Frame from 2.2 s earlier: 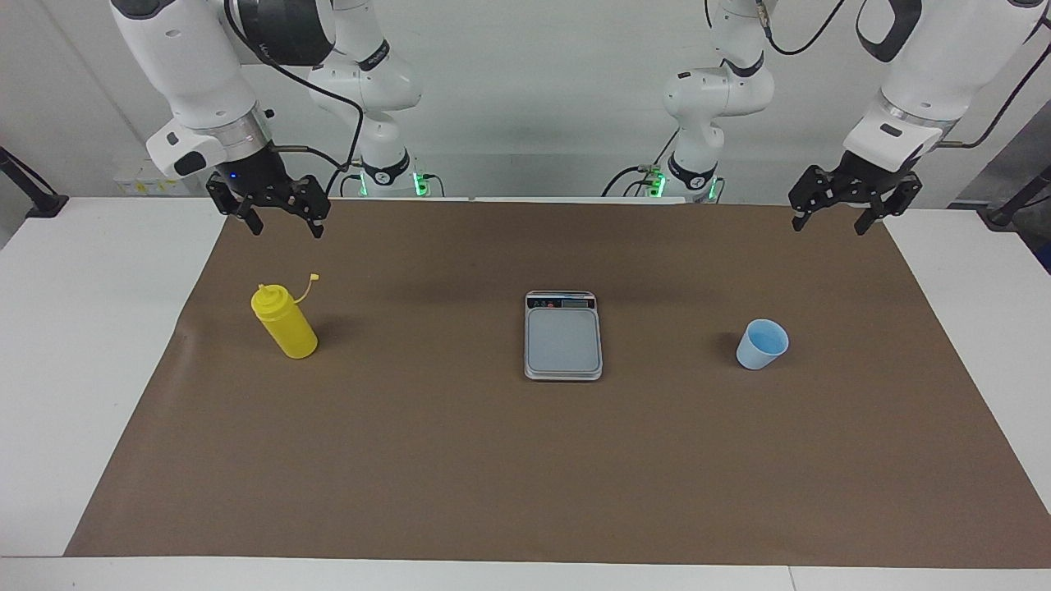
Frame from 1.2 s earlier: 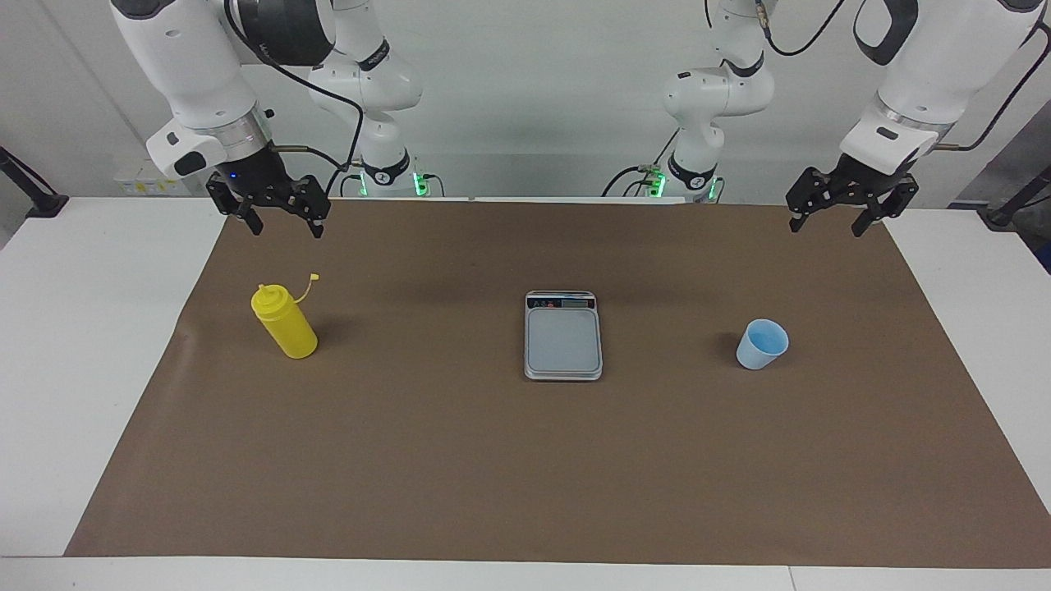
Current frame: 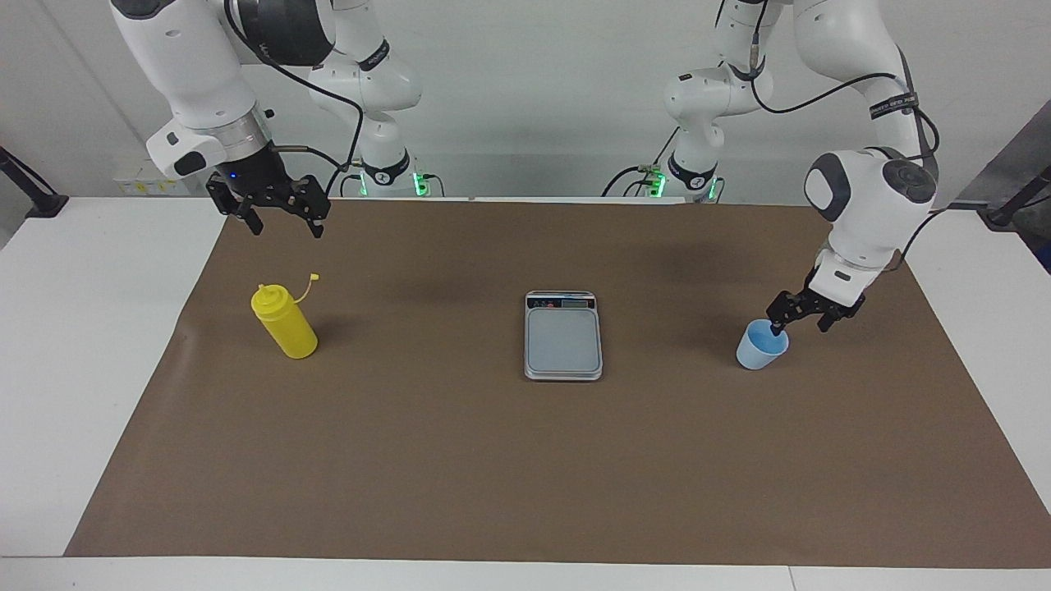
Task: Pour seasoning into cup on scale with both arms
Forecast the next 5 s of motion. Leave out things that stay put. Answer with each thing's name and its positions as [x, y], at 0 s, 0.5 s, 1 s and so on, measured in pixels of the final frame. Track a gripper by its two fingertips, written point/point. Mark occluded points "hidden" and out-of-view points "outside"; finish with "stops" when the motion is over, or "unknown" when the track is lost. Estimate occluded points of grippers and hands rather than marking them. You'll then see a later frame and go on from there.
blue cup: [762, 345] [762, 345] [762, 345] [767, 346] [757, 330] [690, 316] [603, 317] [570, 326] stops
robot's left gripper: [779, 333]/[824, 328] [767, 340]/[808, 334] [763, 351]/[790, 346] [782, 351]/[783, 351] [783, 334]/[785, 334] [704, 321]/[706, 321] [619, 322]/[621, 322] [579, 332]/[580, 332] [578, 337]/[580, 337] [570, 339]/[595, 336] [641, 325]/[689, 320]
robot's right gripper: [261, 230]/[317, 233] [261, 230]/[317, 233] [261, 230]/[317, 233] [261, 230]/[317, 233] [261, 230]/[317, 233] [261, 230]/[317, 233] [261, 230]/[317, 233] [261, 230]/[317, 233] [257, 230]/[313, 233] [244, 228]/[299, 233] [236, 232]/[288, 240]

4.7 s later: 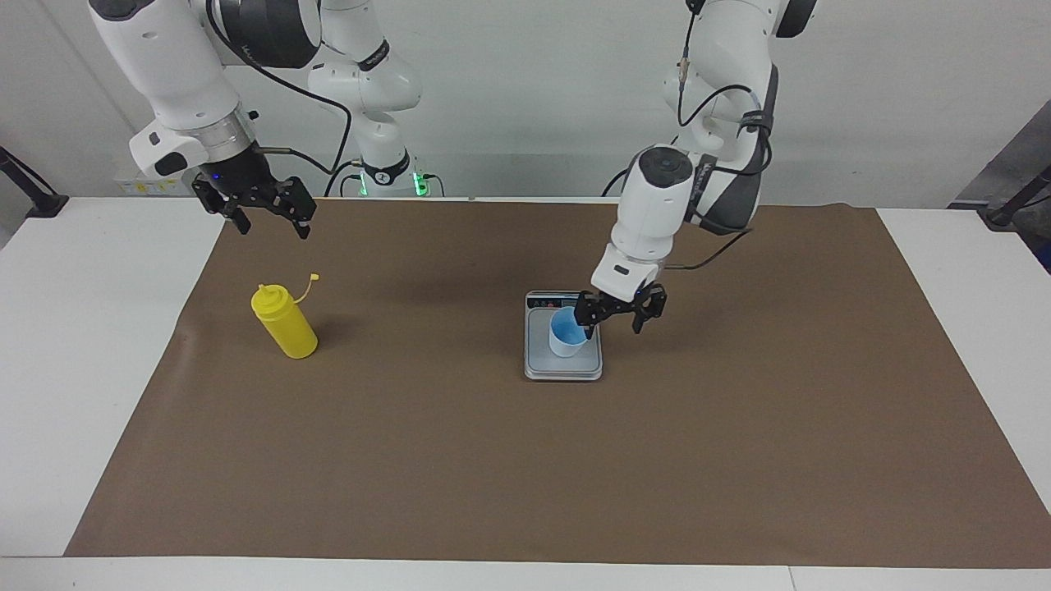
yellow squeeze bottle: [286, 322] [286, 322] [286, 322] [286, 322] [286, 322] [286, 322] [290, 321] [299, 334] [323, 356] [378, 363] [433, 360]
robot's left gripper: [592, 338]/[635, 332] [682, 315]/[733, 310] [754, 278]/[809, 279] [783, 234]/[842, 236] [791, 236]/[850, 238] [791, 236]/[850, 238] [792, 235]/[851, 238] [794, 233]/[853, 235] [792, 230]/[852, 232] [802, 230]/[862, 231] [806, 228]/[865, 230]
robot's right gripper: [248, 229]/[303, 234] [208, 244]/[254, 260] [192, 295]/[217, 324] [214, 319]/[230, 352] [253, 322]/[262, 358] [282, 308]/[289, 345] [293, 307]/[296, 334] [308, 322]/[303, 349] [330, 347]/[317, 374] [387, 358]/[375, 384] [435, 352]/[432, 375]

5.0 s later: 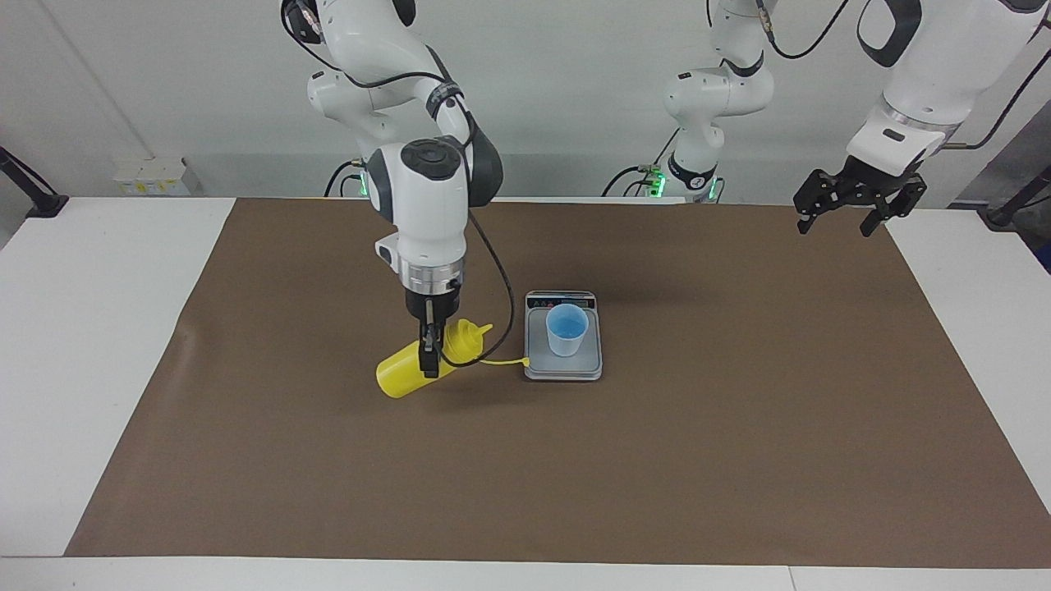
yellow squeeze bottle: [430, 360] [461, 363] [484, 362] [493, 358] [501, 354] [506, 348] [504, 348] [485, 349] [467, 341] [448, 337] [415, 333]
robot's right gripper: [432, 352]/[429, 375] [462, 357]/[463, 378] [476, 359]/[484, 377] [488, 356]/[502, 372] [496, 352]/[514, 367] [496, 347]/[516, 360] [499, 347]/[519, 360] [486, 351]/[499, 366] [471, 333]/[470, 352] [454, 334]/[444, 357] [421, 327]/[413, 353]

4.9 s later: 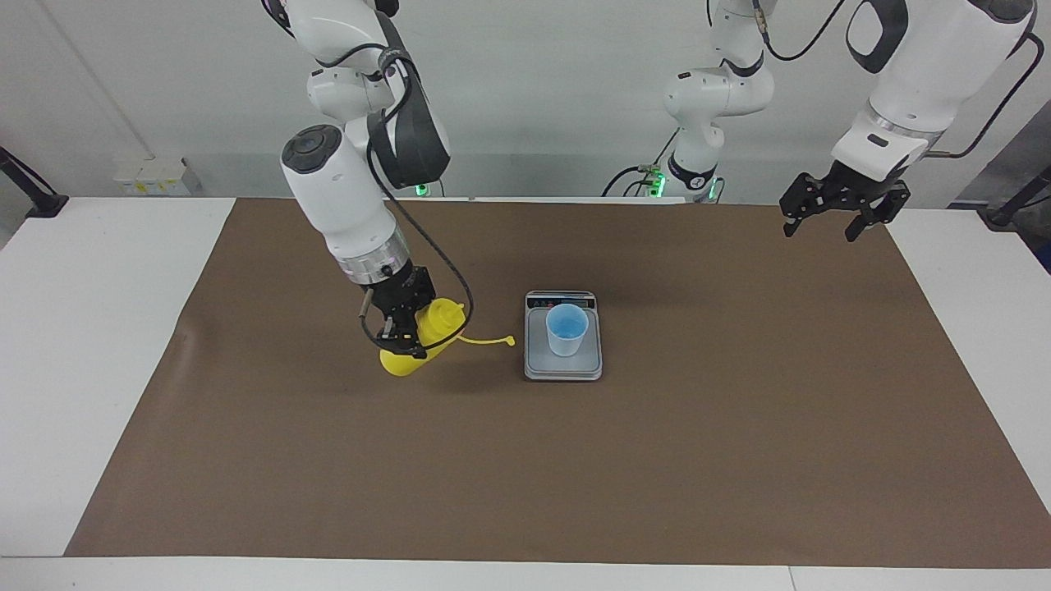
yellow squeeze bottle: [422, 337] [391, 319] [339, 304] [315, 306] [301, 310] [295, 315] stops
robot's right gripper: [430, 330]/[420, 355] [393, 309]/[394, 334] [346, 296]/[350, 319] [312, 295]/[314, 317] [308, 305]/[309, 325] [290, 296]/[290, 329] [251, 287]/[259, 315] [226, 271]/[244, 294] [244, 258]/[287, 268] [264, 247]/[321, 253] [243, 223]/[303, 230]

